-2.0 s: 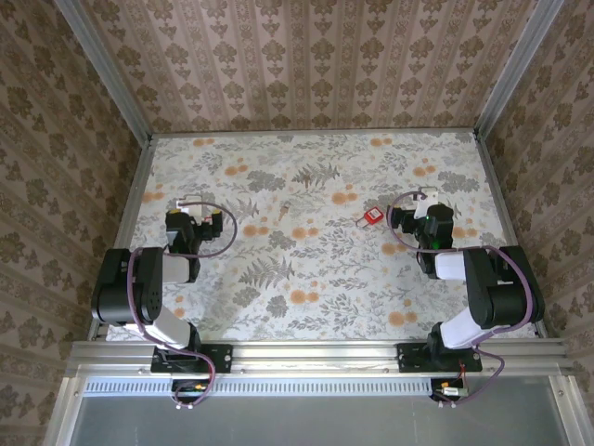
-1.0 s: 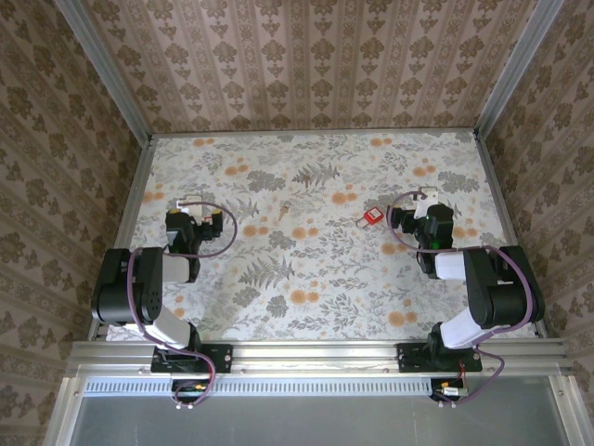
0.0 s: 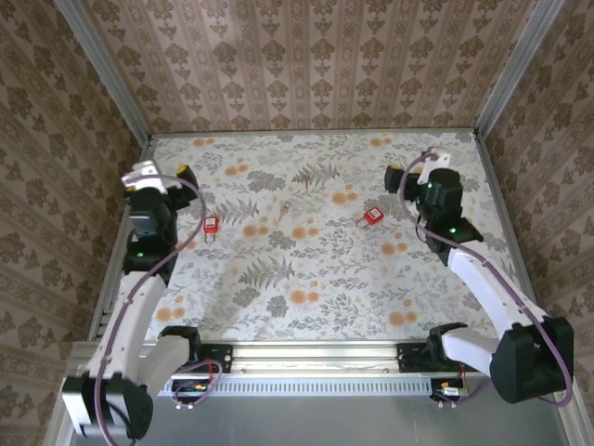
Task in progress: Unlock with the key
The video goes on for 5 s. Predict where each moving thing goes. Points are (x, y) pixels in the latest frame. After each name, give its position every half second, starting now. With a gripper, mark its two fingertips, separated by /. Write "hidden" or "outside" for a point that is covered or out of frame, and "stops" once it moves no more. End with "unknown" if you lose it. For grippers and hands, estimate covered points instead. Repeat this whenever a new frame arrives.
silver key: (307, 179) (307, 179) (307, 179) (307, 179) (307, 179) (307, 179) (307, 179) (307, 179) (325, 191) hidden (339, 201)
robot's left gripper: (143, 182)/(180, 169) (160, 235)/(180, 215) (188, 235)/(207, 221) (210, 230)/(232, 220) (218, 218)/(240, 209) (288, 168)/(308, 161) (300, 165)/(318, 151) (303, 176)/(320, 160) (327, 187)/(346, 175) (330, 211)/(349, 201) (288, 193)/(306, 183)
robot's right gripper: (395, 167)/(431, 170) (372, 182)/(397, 190) (372, 201)/(401, 208) (341, 182)/(362, 186) (311, 177)/(331, 181) (355, 186)/(380, 197) (372, 197)/(396, 210) (379, 191)/(402, 205) (385, 196)/(408, 211) (386, 204)/(400, 213) (349, 188)/(358, 189)

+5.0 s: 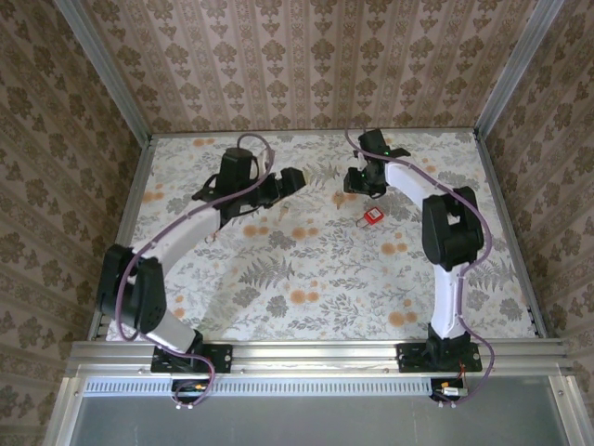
silver key: (339, 201) (339, 201) (338, 199) (337, 198) (327, 201) (304, 211) (289, 219) (286, 223) (285, 228) (287, 233) (290, 233)
robot's left gripper: (288, 193)/(306, 182) (280, 219)/(298, 209) (278, 220)/(296, 210) (277, 222)/(295, 213) (277, 233)/(298, 232) (284, 251)/(306, 271) (275, 234)/(295, 250) (273, 229)/(290, 241) (281, 226)/(296, 237) (292, 226)/(295, 228) (295, 229)/(295, 230)
robot's right gripper: (349, 189)/(358, 189) (340, 192)/(347, 192) (336, 193)/(339, 193) (333, 195)/(333, 195) (331, 189)/(331, 189) (309, 196)/(310, 196) (288, 218)/(289, 217) (288, 222)/(289, 222) (290, 227)/(290, 227) (293, 227)/(293, 227) (295, 225)/(298, 224)

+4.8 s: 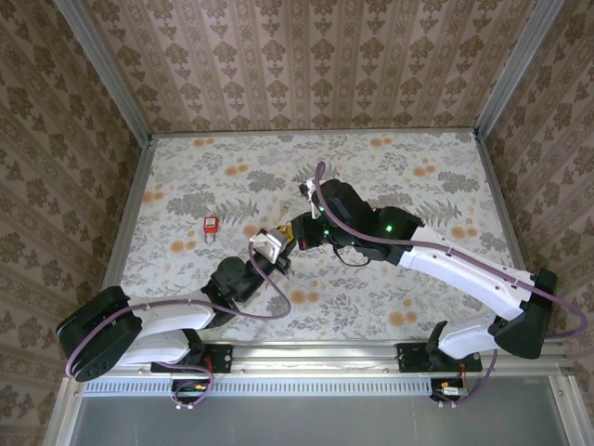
silver key: (289, 233) (293, 233) (299, 236) (303, 242) (303, 242) (303, 241) (306, 238) (317, 225) (326, 211) (328, 217) (329, 219)
robot's left gripper: (294, 227)/(295, 228) (292, 226)/(292, 226) (303, 250)/(303, 251) (309, 257)/(309, 258) (314, 259)/(314, 259) (315, 258)/(315, 258) (315, 258)/(316, 259) (287, 232)/(300, 247) (216, 215)/(250, 216) (200, 209)/(221, 209) (198, 225)/(219, 226)
robot's right gripper: (294, 226)/(295, 225) (309, 211)/(323, 209) (313, 231)/(326, 218) (305, 240)/(310, 230) (302, 240)/(304, 233) (301, 240)/(302, 236) (302, 238)/(302, 237) (318, 211)/(318, 210) (327, 199)/(328, 198) (330, 206)/(331, 206) (330, 207)/(331, 206)

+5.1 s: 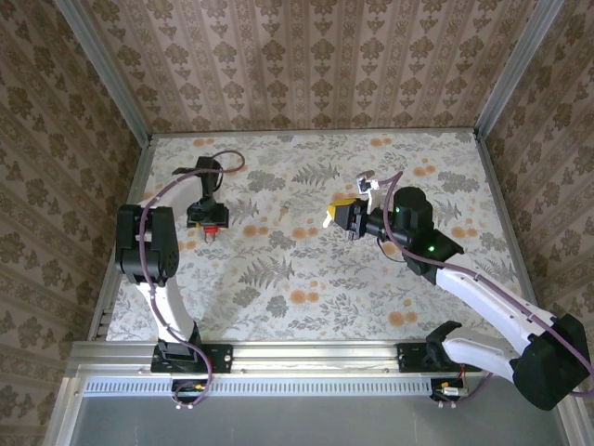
red padlock: (211, 228) (211, 228) (211, 228) (212, 228) (224, 232) (260, 233) (288, 236) (299, 241) stops
silver key: (329, 219) (329, 219) (329, 219) (329, 219) (330, 219) (335, 219) (332, 222) (320, 229) (315, 232) stops
robot's left gripper: (200, 227)/(220, 227) (202, 227)/(217, 227) (205, 229)/(217, 229) (206, 230)/(217, 229) (220, 228)/(231, 228) (257, 218)/(267, 223) (285, 232)/(295, 241) (297, 240)/(306, 249) stops
robot's right gripper: (330, 206)/(331, 206) (330, 206)/(331, 206) (330, 207)/(331, 207) (330, 207)/(331, 207) (331, 207)/(331, 207) (335, 208)/(335, 208) (335, 209)/(336, 209) (321, 220)/(322, 220) (320, 220)/(320, 220) stops

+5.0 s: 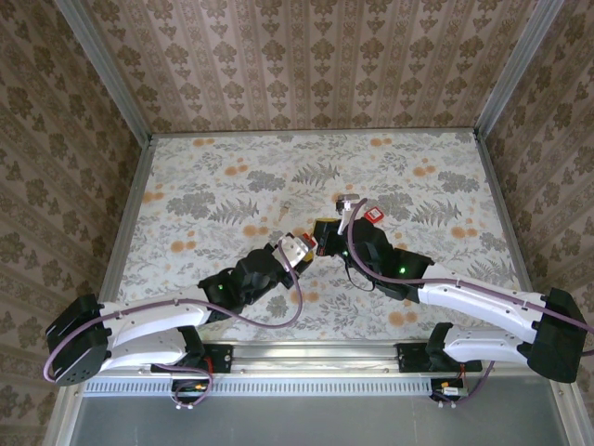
red padlock: (303, 243) (303, 244) (302, 244) (299, 244) (296, 243) (293, 244) (290, 247) stops
robot's left gripper: (300, 241)/(309, 251) (300, 240)/(309, 249) (298, 242)/(307, 252) (295, 241)/(304, 250) (291, 237)/(300, 245) (289, 240)/(298, 249) (282, 242)/(292, 250) (281, 248)/(290, 257) (287, 246)/(295, 255) stops
robot's right gripper: (316, 222)/(317, 222) (315, 223)/(316, 223) (312, 226)/(313, 226) (309, 224)/(309, 224) (302, 221)/(303, 221) (299, 224)/(299, 224) (293, 226)/(293, 226) (289, 230)/(289, 230) (296, 229)/(296, 229) (302, 232)/(302, 232) (299, 234)/(299, 234)

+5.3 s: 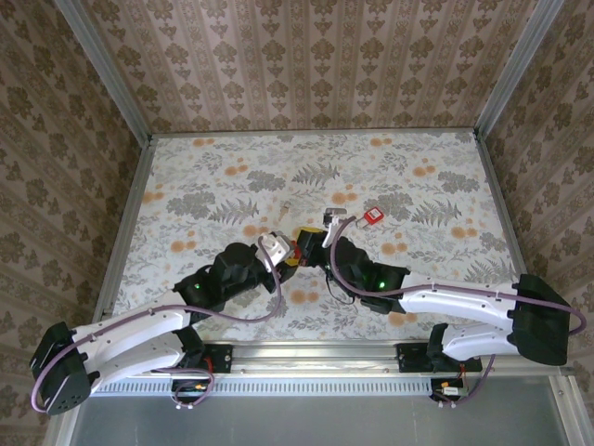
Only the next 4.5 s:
red padlock: (291, 250) (290, 250) (290, 248) (294, 237) (298, 223) (303, 222) (309, 229) (315, 236) (317, 237) (319, 240)
silver key: hidden hidden hidden hidden (346, 221) (344, 225) (341, 232) (338, 239) stops
robot's left gripper: (288, 247)/(297, 257) (287, 247)/(295, 257) (290, 242)/(298, 251) (294, 230)/(302, 239) (291, 217)/(300, 225) (304, 218)/(312, 229) (311, 229)/(313, 238) (317, 232)/(318, 238) (317, 232)/(318, 239) (320, 237)/(320, 243)
robot's right gripper: (299, 234)/(300, 234) (296, 236)/(297, 236) (297, 237)/(297, 237) (300, 232)/(308, 231) (334, 224)/(351, 222) (347, 219)/(357, 219) (346, 229)/(354, 228) (338, 236)/(345, 234) (334, 242)/(341, 240) (336, 236)/(343, 235)

